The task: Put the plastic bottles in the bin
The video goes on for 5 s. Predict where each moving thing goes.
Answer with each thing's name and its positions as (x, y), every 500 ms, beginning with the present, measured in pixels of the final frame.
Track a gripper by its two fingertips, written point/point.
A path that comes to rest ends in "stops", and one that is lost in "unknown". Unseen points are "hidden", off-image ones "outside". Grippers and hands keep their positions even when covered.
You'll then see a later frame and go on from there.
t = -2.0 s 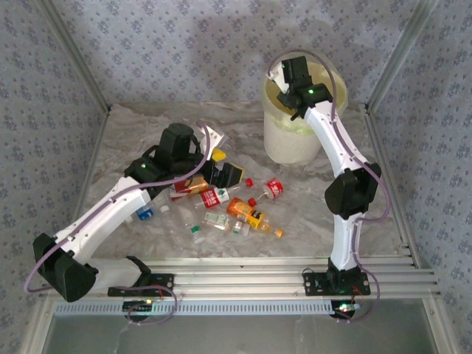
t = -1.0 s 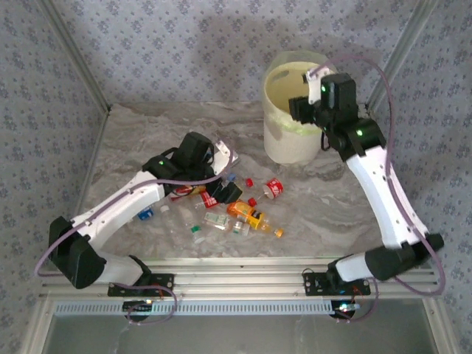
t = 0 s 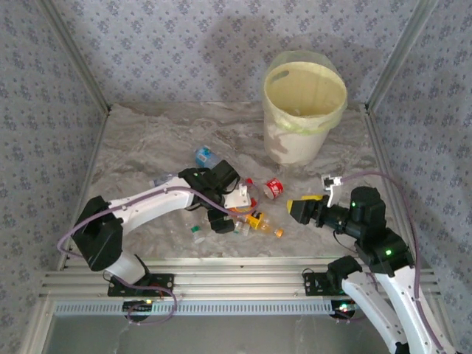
clear bottle with green band and pale label: (223, 223) (223, 223) (225, 223) (226, 223) (246, 208) (266, 193) (275, 187) (277, 186) (283, 179) (301, 157) (317, 111)
robot's left gripper: (224, 200)/(229, 226) (222, 204)/(227, 229) (221, 211)/(224, 234) (223, 219)/(225, 235) (237, 211)/(240, 225) (259, 194)/(266, 202) (274, 186)/(280, 191) (275, 186)/(281, 191) (273, 184)/(283, 193) (253, 167)/(264, 184) (232, 153)/(247, 175)
robot's right gripper: (288, 202)/(301, 199) (287, 207)/(300, 205) (288, 207)/(301, 205) (292, 207)/(305, 207) (296, 203)/(308, 206) (296, 188)/(305, 191) (286, 172)/(295, 176) (277, 165)/(285, 168) (281, 162)/(287, 163) (309, 132)/(320, 133) (316, 88)/(331, 86)

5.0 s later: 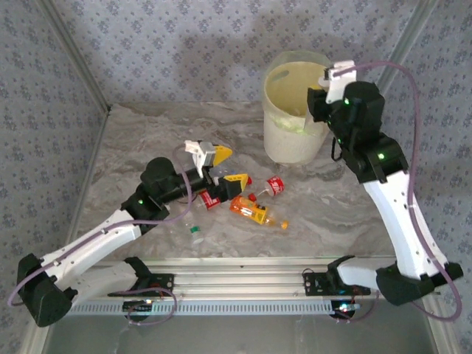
clear bottle with green band and pale label: (317, 111) hidden hidden (291, 109) hidden hidden hidden hidden hidden hidden hidden
robot's left gripper: (232, 153)/(247, 175) (235, 156)/(246, 183) (238, 160)/(249, 187) (240, 161)/(251, 187) (245, 159)/(257, 183) (240, 156)/(260, 172) (214, 174)/(237, 189) (178, 198)/(207, 202) (154, 231)/(180, 224) (161, 240)/(183, 232) (165, 244)/(185, 236)
robot's right gripper: (316, 88)/(330, 86) (297, 68)/(310, 62) (290, 91)/(300, 84) (281, 102)/(297, 93) (288, 95)/(314, 93) (302, 100)/(331, 104) (285, 161)/(310, 161) (276, 188)/(297, 187) (271, 192)/(291, 191) stops

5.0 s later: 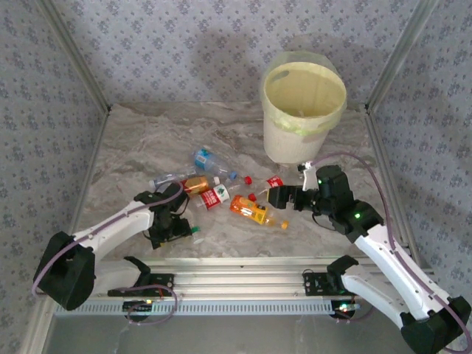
clear bottle with white cap: (173, 227) hidden hidden (216, 184) (235, 187) (243, 184) (262, 176) (280, 164) (298, 131) (308, 97) (308, 86)
robot's left gripper: (164, 244)/(185, 236) (166, 242)/(181, 236) (176, 217)/(190, 213) (215, 195)/(224, 197) (231, 198)/(238, 202) (235, 196)/(242, 200) (234, 184)/(245, 196) (244, 160)/(252, 182) (248, 162)/(256, 186) (241, 161)/(251, 187) (239, 163)/(251, 187)
robot's right gripper: (268, 193)/(289, 193) (268, 193)/(289, 192) (265, 189)/(284, 191) (249, 174)/(262, 179) (234, 175)/(245, 177) (231, 177)/(239, 179) (249, 171)/(257, 172) (271, 157)/(282, 157) (288, 122)/(305, 121) (299, 86)/(319, 82) (295, 79)/(313, 74)

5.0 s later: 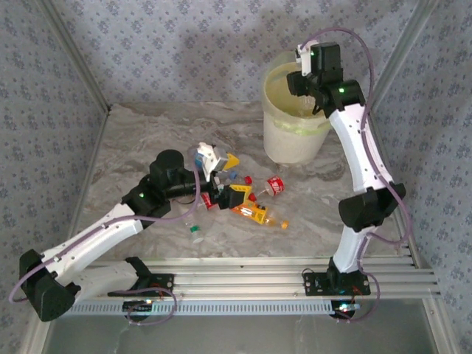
clear bottle with green band: (190, 221) (190, 221) (190, 221) (190, 221) (190, 221) (190, 221) (190, 221) (189, 221) (185, 223) (182, 223) (198, 201)
robot's left gripper: (239, 163)/(251, 188) (242, 167)/(253, 191) (242, 169)/(252, 192) (237, 166)/(250, 190) (230, 164)/(249, 181) (187, 191)/(211, 187) (177, 216)/(199, 210) (178, 223)/(199, 218) (172, 227)/(192, 223) (174, 225)/(188, 223) (190, 206)/(203, 205)
robot's right gripper: (295, 79)/(313, 74) (287, 101)/(303, 98) (283, 100)/(306, 100) (293, 97)/(319, 99) (279, 153)/(298, 153) (267, 195)/(282, 191) (262, 198)/(277, 192) (262, 197)/(277, 191) (262, 196)/(277, 191) (262, 196)/(278, 191) (254, 185)/(269, 187)

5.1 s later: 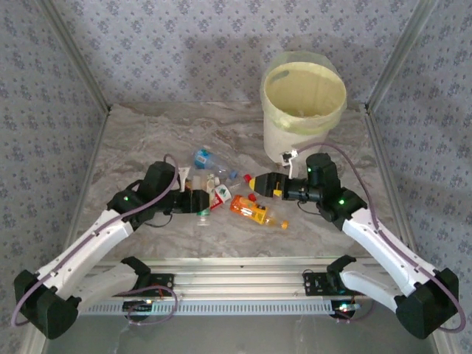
clear bottle with green band: (201, 197) (221, 196) (237, 193) (248, 187) (260, 181) (284, 150) (301, 111) (302, 91) (295, 96) (291, 102) hidden
robot's left gripper: (197, 201)/(209, 200) (225, 194)/(231, 195) (230, 197)/(236, 198) (233, 198)/(238, 199) (232, 189)/(242, 196) (234, 166)/(245, 186) (233, 153)/(246, 174) (231, 149)/(245, 170) (231, 152)/(245, 173) (233, 159)/(247, 180) (230, 161)/(244, 181)
robot's right gripper: (251, 184)/(265, 186) (235, 177)/(249, 178) (226, 174)/(243, 175) (225, 173)/(239, 174) (239, 168)/(252, 169) (279, 128)/(297, 128) (296, 86)/(318, 86) (297, 58)/(320, 57) (283, 85)/(302, 85) (283, 86)/(309, 90) (280, 107)/(309, 106)

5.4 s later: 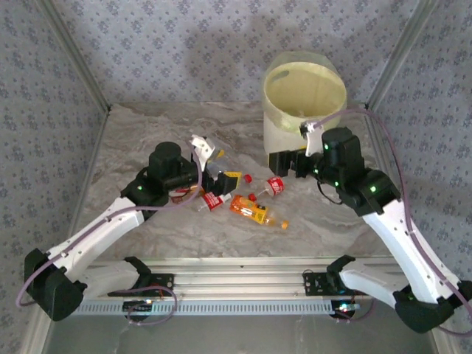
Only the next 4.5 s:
bottle with dark blue label and white cap: hidden hidden hidden hidden hidden (146, 210) hidden hidden hidden (131, 169)
robot's left gripper: (224, 153)/(240, 174) (209, 160)/(230, 174) (162, 201)/(189, 193) (151, 216)/(166, 192) (153, 211)/(156, 185) (157, 209)/(156, 186) (160, 211)/(157, 194) (157, 209)/(155, 197) (150, 206)/(149, 194) (141, 189)/(145, 176)
robot's right gripper: (272, 155)/(299, 150) (271, 187)/(294, 181) (268, 198)/(289, 191) (265, 198)/(286, 191) (266, 198)/(286, 192) (267, 198)/(288, 192) (265, 197)/(286, 193) stops

